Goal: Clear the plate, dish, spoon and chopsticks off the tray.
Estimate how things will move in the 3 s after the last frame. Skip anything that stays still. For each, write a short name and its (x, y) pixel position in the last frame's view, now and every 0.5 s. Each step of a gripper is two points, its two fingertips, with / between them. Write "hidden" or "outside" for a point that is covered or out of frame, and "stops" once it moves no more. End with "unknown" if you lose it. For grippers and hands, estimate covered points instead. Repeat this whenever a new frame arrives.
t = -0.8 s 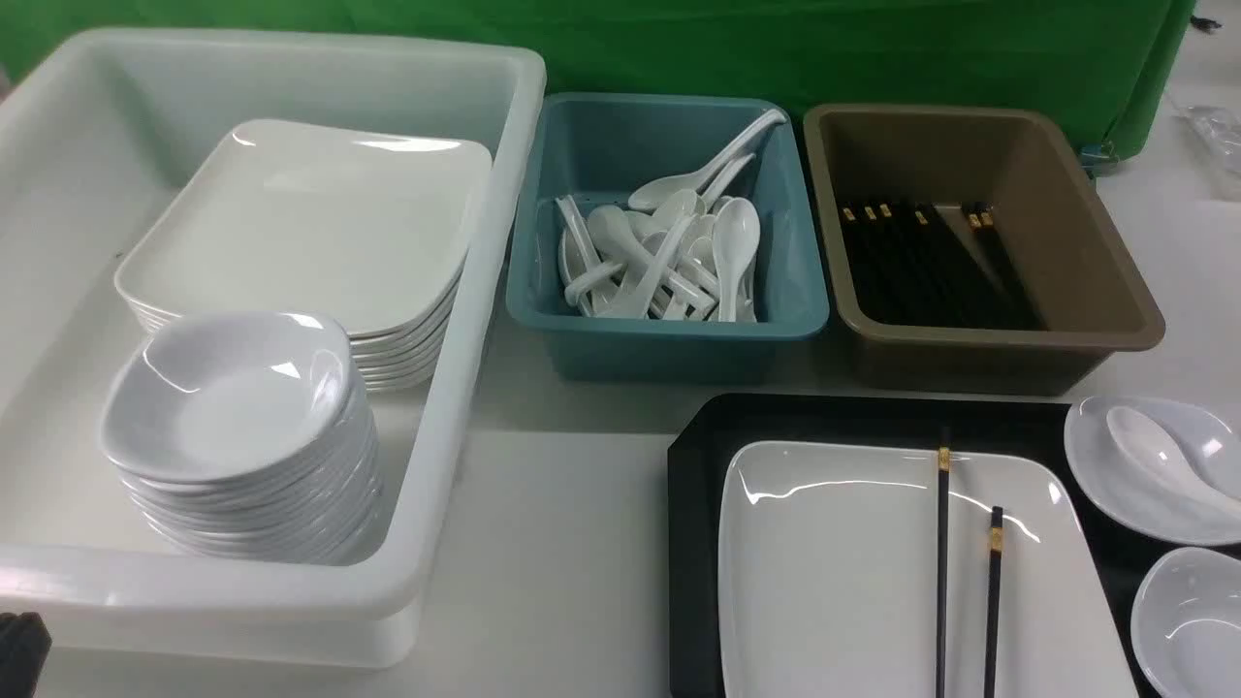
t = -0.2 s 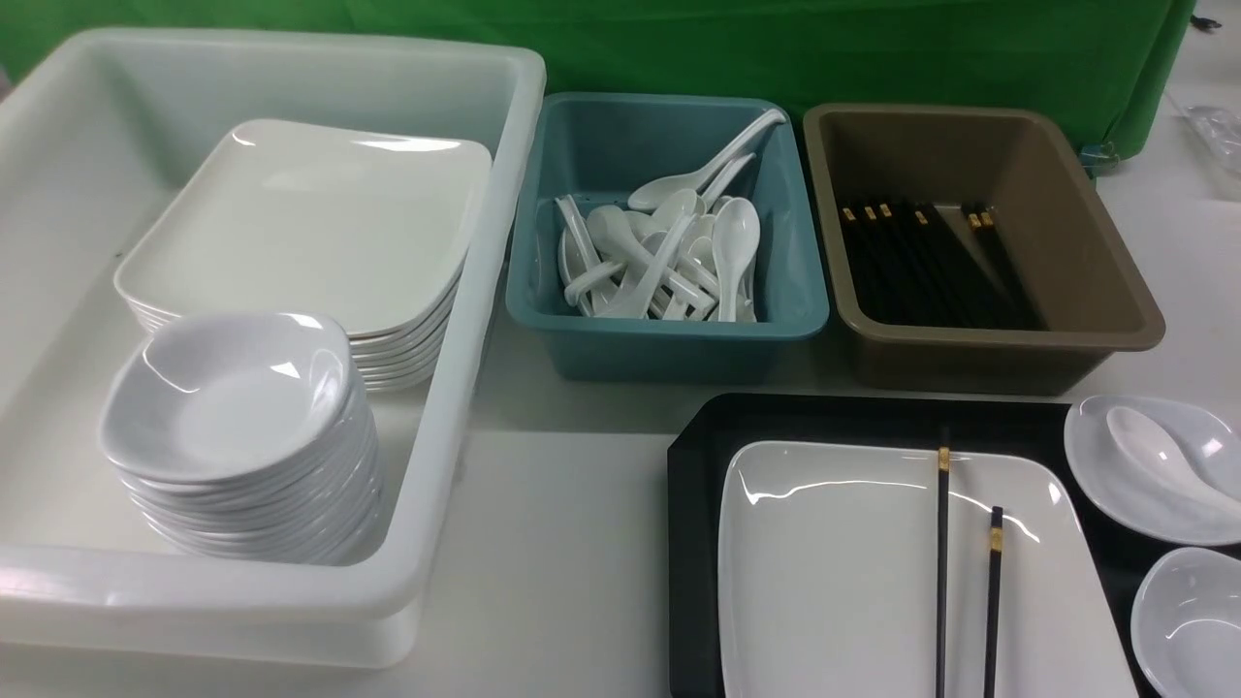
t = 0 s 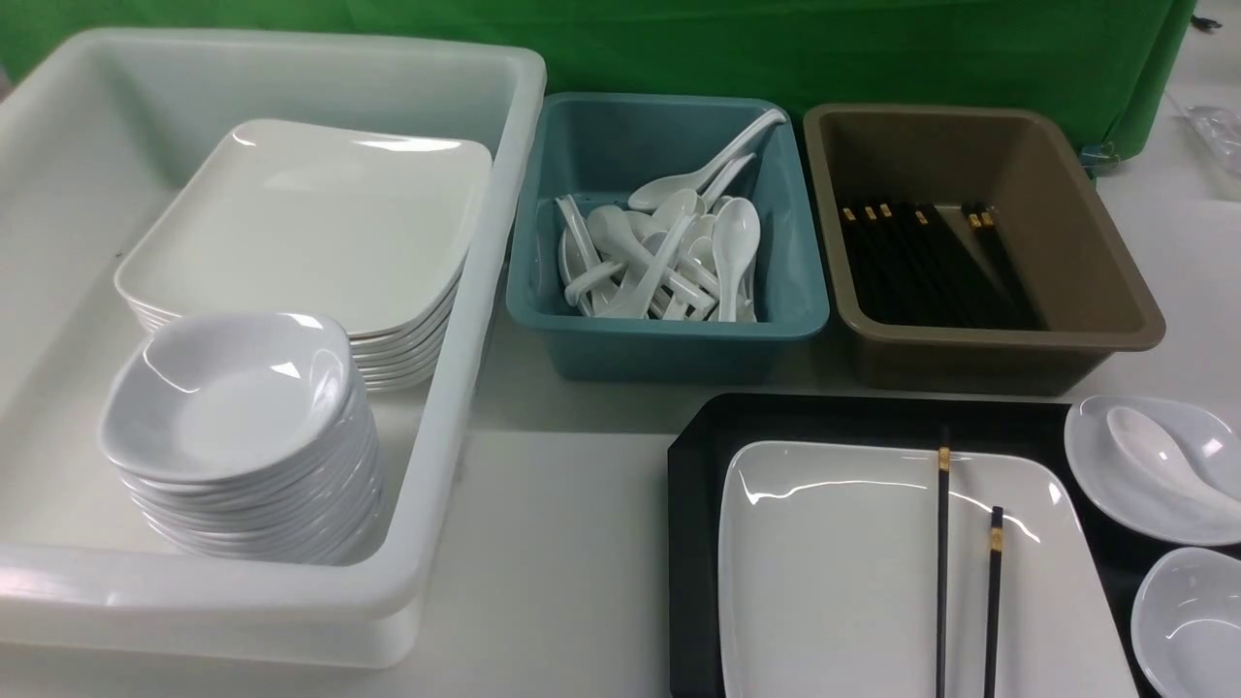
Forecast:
robot's left gripper: outside outside outside (61, 523)/(65, 523) (61, 535)/(65, 534) stops
robot's right gripper: outside outside outside (1153, 559)/(1171, 554) (971, 572)/(1065, 560) (918, 615)/(1012, 620) (949, 595)/(971, 596)

